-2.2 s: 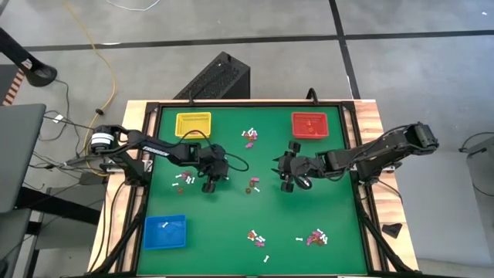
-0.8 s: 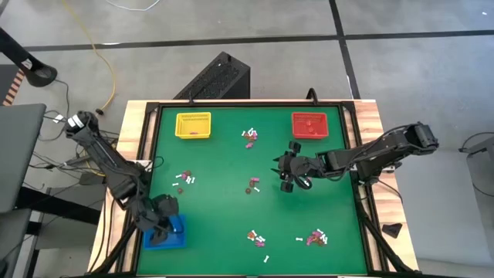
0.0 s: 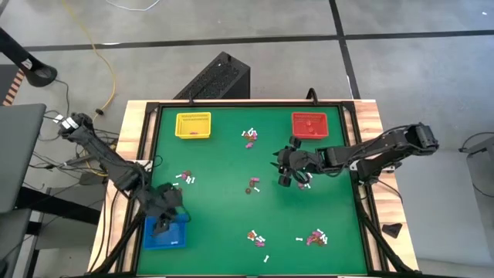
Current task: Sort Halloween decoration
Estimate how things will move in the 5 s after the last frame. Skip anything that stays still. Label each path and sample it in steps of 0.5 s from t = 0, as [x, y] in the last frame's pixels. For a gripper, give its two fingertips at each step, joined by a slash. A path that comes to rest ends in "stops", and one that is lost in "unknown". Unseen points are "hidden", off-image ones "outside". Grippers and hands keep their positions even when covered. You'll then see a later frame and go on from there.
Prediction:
white toy bone: [178, 176] hidden hidden hidden hidden hidden hidden hidden hidden hidden [181, 236]
robot's left gripper: [179, 214]/[179, 220] [186, 174]/[188, 180] [177, 171]/[178, 177] [178, 173]/[180, 178] [178, 177]/[179, 178] [177, 174]/[177, 174] [179, 201]/[179, 201] [176, 225]/[176, 225] [175, 225]/[175, 230] [215, 205]/[214, 212] [234, 174]/[232, 180]
robot's right gripper: [270, 163]/[273, 154] [270, 163]/[273, 154] [270, 166]/[273, 157] [270, 166]/[273, 157] [271, 167]/[273, 159] [271, 167]/[273, 159] [272, 169]/[274, 161] [272, 172]/[274, 164] [268, 171]/[270, 163] [269, 172]/[270, 164] [268, 179]/[268, 170]

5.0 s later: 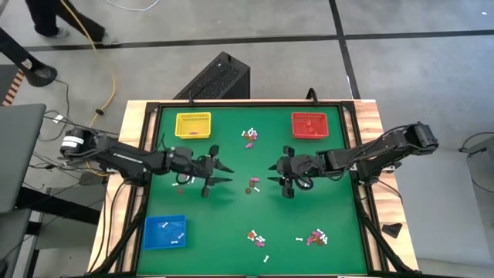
pink toy decoration: [255, 179] [255, 179] [255, 179] [255, 178] [225, 144] [214, 140] [203, 136] [194, 133] stops
robot's left gripper: [234, 174]/[232, 180] [230, 172]/[229, 178] [224, 161]/[223, 168] [212, 149]/[213, 155] [185, 122]/[189, 125] [178, 119]/[183, 123] [181, 122]/[186, 126] [211, 157]/[211, 163] [236, 184]/[234, 191] [256, 187]/[254, 192] [257, 206]/[253, 211]
robot's right gripper: [268, 179]/[268, 170] [255, 182]/[256, 174] [257, 185]/[258, 177] [258, 178]/[258, 178] [227, 144]/[227, 144] [204, 128]/[205, 125] [226, 138]/[229, 129] [263, 184]/[261, 175] [276, 198]/[275, 191] [283, 197]/[282, 190] [286, 201]/[284, 195]

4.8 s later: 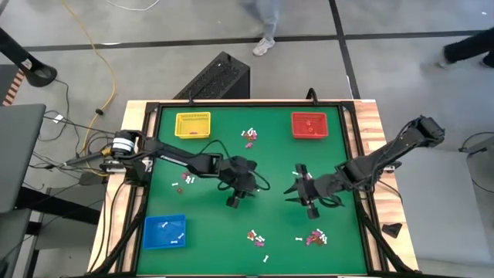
white toy bone: [254, 232] [254, 232] hidden hidden hidden hidden hidden hidden hidden [179, 223] [180, 224]
white toy bone: [259, 239] [259, 239] [259, 239] hidden hidden hidden hidden [257, 224] stops
robot's left gripper: [258, 192]/[255, 198] [257, 224]/[252, 229] [270, 241]/[266, 246] [265, 236]/[262, 241] [263, 232]/[260, 236] [258, 233]/[256, 235] [261, 229]/[261, 229] [228, 220]/[228, 220] [182, 220]/[182, 220] [177, 222]/[178, 226] [186, 209]/[187, 215]

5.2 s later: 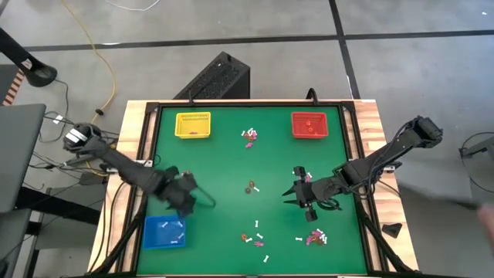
white toy bone: hidden hidden hidden hidden hidden hidden hidden [205, 181] [203, 202] [193, 214] [181, 222]
robot's left gripper: [187, 190]/[188, 195] [192, 173]/[195, 176] [194, 175]/[197, 178] [193, 175]/[196, 178] [193, 177]/[196, 180] [195, 178]/[198, 181] [197, 177]/[198, 179] [201, 181]/[201, 181] [204, 197]/[204, 197] [195, 227]/[195, 227] [172, 227]/[172, 227]

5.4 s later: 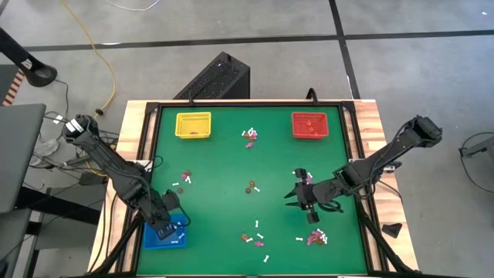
white toy bone: [323, 236] [323, 236] [323, 236] hidden hidden hidden hidden hidden hidden hidden [188, 224]
robot's left gripper: [168, 224]/[169, 225] [202, 215]/[202, 219] [220, 191]/[219, 196] [220, 193]/[219, 198] [220, 193]/[219, 198] [221, 194]/[219, 199] [221, 194]/[219, 199] [221, 194]/[219, 199] [221, 193]/[220, 198] [217, 162]/[219, 166] [199, 149]/[201, 152]
robot's right gripper: [286, 205]/[285, 199] [286, 205]/[285, 199] [307, 220]/[309, 216] [324, 242]/[328, 239] [322, 238]/[328, 233] [321, 240]/[327, 235] [322, 240]/[325, 237] [320, 234]/[321, 233] [303, 219]/[304, 218] [227, 212]/[226, 210] [185, 229]/[184, 227]

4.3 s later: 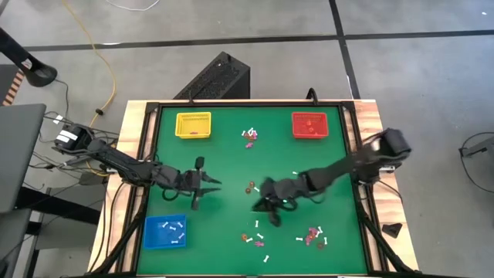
white toy bone: hidden [197, 221] [179, 228] [182, 230] stops
robot's left gripper: [222, 182]/[221, 186] [205, 149]/[207, 153] [199, 150]/[201, 153] [200, 151]/[202, 155] [200, 153]/[202, 156] [201, 154]/[203, 157] [204, 156]/[206, 159] [206, 157]/[207, 161] stops
robot's right gripper: [252, 211]/[252, 209] [197, 224]/[196, 221] [178, 229]/[178, 227] [178, 229]/[175, 219] [222, 215]/[220, 206] [280, 182]/[280, 174] [300, 185]/[304, 179] [257, 183]/[258, 175] [252, 188]/[253, 177] [251, 188]/[252, 179] [254, 183]/[254, 179]

